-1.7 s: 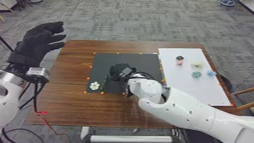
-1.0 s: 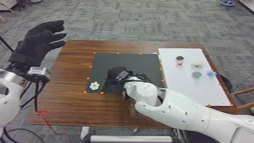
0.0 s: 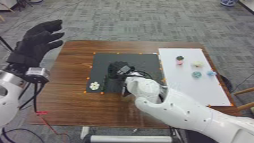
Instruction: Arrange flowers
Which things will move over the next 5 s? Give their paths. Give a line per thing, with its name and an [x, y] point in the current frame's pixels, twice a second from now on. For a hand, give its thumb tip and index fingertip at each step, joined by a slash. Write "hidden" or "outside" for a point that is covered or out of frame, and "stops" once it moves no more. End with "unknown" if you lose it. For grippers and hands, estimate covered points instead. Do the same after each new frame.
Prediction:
teal flower head: [196, 75] [196, 75] [195, 75] [195, 74] hidden hidden [150, 60] hidden hidden [103, 68] [103, 68]
left hand: [48, 33]/[62, 21] [44, 40]/[57, 29] [40, 48]/[53, 37] [37, 53]/[49, 42] [37, 52]/[48, 42] [38, 50]/[49, 40] [46, 41]/[58, 32] [55, 30]/[68, 23] [59, 28]/[72, 20] stops
right hand: [109, 77]/[110, 70] [140, 78]/[143, 71] [170, 80]/[177, 71] [191, 80]/[199, 71] [191, 78]/[197, 71] [182, 73]/[185, 68] [140, 64]/[141, 57] [105, 66]/[102, 58] [103, 68]/[100, 61] stops

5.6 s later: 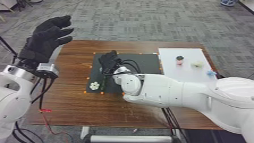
small blue flower head: [212, 73] [212, 73] [212, 73] [212, 73] [212, 73] [212, 73] hidden hidden hidden [134, 56] hidden
left hand: [58, 29]/[70, 17] [57, 28]/[70, 17] [56, 28]/[69, 16] [51, 31]/[64, 20] [45, 37]/[58, 26] [39, 51]/[51, 41] [39, 52]/[51, 42] [38, 52]/[49, 41] [43, 42]/[55, 31] [47, 34]/[60, 24] [51, 32]/[63, 22]
right hand: [103, 69]/[100, 61] [104, 69]/[100, 60] [105, 68]/[100, 58] [112, 67]/[110, 55] [136, 65]/[137, 52] [204, 67]/[214, 56] [204, 76]/[212, 68] [206, 74]/[211, 68] [166, 65]/[167, 58] [131, 59]/[130, 51] [121, 65]/[118, 56]

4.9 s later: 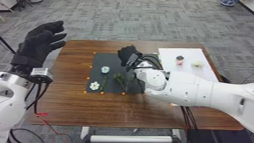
left hand: [50, 33]/[62, 23] [52, 32]/[65, 22] [52, 31]/[64, 20] [50, 30]/[63, 20] [48, 32]/[60, 21] [45, 33]/[58, 22] [47, 32]/[60, 21] [47, 32]/[60, 21] [45, 34]/[57, 22] [40, 39]/[52, 27] [40, 42]/[52, 30]
right hand: [122, 64]/[119, 56] [115, 68]/[112, 59] [113, 70]/[109, 61] [114, 70]/[110, 60] [116, 68]/[111, 58] [117, 66]/[112, 56] [110, 77]/[110, 70] [113, 73]/[111, 65] [128, 63]/[127, 52] [173, 59]/[178, 47] [184, 63]/[190, 53]

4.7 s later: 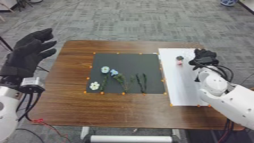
pink flower head: [180, 62] [180, 62] [179, 64] [174, 63] [159, 57] [136, 60] [121, 66] [123, 72] [123, 70] [125, 72] [125, 72]
left hand: [40, 41]/[52, 30] [41, 42]/[53, 31] [41, 41]/[53, 30] [39, 40]/[51, 29] [38, 38]/[51, 27] [44, 33]/[57, 22] [46, 24]/[60, 13] [49, 26]/[62, 14] [49, 26]/[62, 15] [47, 27]/[60, 16] [40, 33]/[53, 22]
right hand: [190, 63]/[196, 52] [181, 63]/[185, 54] [178, 65]/[181, 58] [173, 66]/[175, 59] [161, 61]/[162, 54] [140, 63]/[139, 55] [125, 69]/[122, 60] [126, 74]/[122, 65] [127, 71]/[124, 62] [132, 70]/[129, 59] [158, 59]/[158, 42]

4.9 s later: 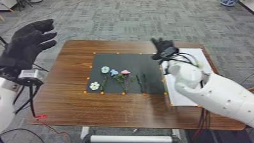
cream flower cluster: [197, 64] hidden hidden hidden hidden [137, 63] [141, 64] [142, 64] [142, 67] [142, 69] [143, 69]
left hand: [40, 33]/[53, 21] [42, 36]/[54, 25] [42, 39]/[54, 28] [40, 43]/[51, 32] [37, 47]/[49, 36] [36, 49]/[48, 39] [33, 48]/[45, 38] stops
right hand: [153, 58]/[153, 40] [177, 64]/[180, 52] [184, 67]/[187, 59] [165, 67]/[166, 59] [146, 66]/[145, 58] [139, 67]/[136, 58] [143, 69]/[140, 60] [144, 68]/[141, 59] [144, 71]/[142, 62] [146, 73]/[144, 62] [157, 66]/[158, 53]

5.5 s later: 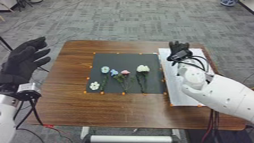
dark green flower head: hidden [179, 58] [179, 58] hidden hidden [150, 79] stops
left hand: [33, 48]/[44, 39] [33, 49]/[45, 39] [34, 49]/[46, 39] [34, 49]/[45, 38] [33, 48]/[45, 38] [33, 48]/[44, 38] [35, 52]/[46, 41] [36, 57]/[47, 45] [42, 60]/[53, 48] [50, 60]/[60, 48] [53, 58]/[63, 47]
right hand: [168, 59]/[171, 43] [178, 62]/[180, 50] [176, 63]/[177, 53] [171, 66]/[172, 58] [161, 73]/[161, 65] [151, 80]/[150, 73] [158, 79]/[158, 68] [165, 77]/[165, 64] [180, 71]/[180, 56] [197, 65]/[195, 50] [197, 66]/[193, 52]

